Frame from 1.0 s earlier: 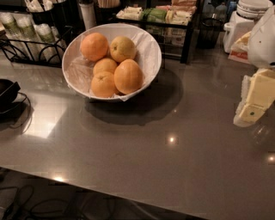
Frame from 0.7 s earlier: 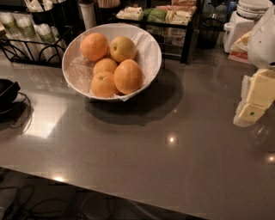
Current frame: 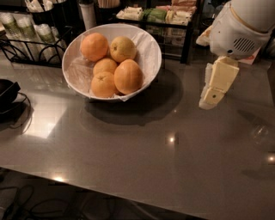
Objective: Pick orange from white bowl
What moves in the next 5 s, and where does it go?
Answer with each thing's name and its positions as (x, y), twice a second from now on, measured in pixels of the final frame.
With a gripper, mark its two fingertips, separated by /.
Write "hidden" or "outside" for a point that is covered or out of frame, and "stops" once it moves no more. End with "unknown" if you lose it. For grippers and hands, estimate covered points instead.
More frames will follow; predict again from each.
white robot gripper with cream fingers: (202, 106)/(197, 42) (192, 103)/(190, 40) (165, 95)/(173, 38) (158, 97)/(167, 41) (140, 101)/(156, 49) (125, 100)/(148, 53) (119, 93)/(146, 52) (115, 92)/(142, 54) (115, 88)/(139, 55) (115, 87)/(139, 57) (116, 89)/(140, 59)

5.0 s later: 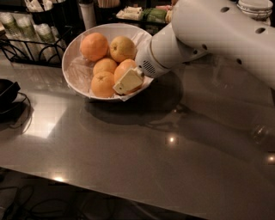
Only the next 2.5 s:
large orange: (128, 76) (128, 76) (128, 76) (128, 76) (125, 76) (117, 61)
white robot gripper with cream fingers: (116, 89)/(140, 59) (116, 91)/(140, 62) (117, 91)/(139, 64) (116, 90)/(137, 65) (113, 89)/(134, 64) (108, 77)/(125, 45)

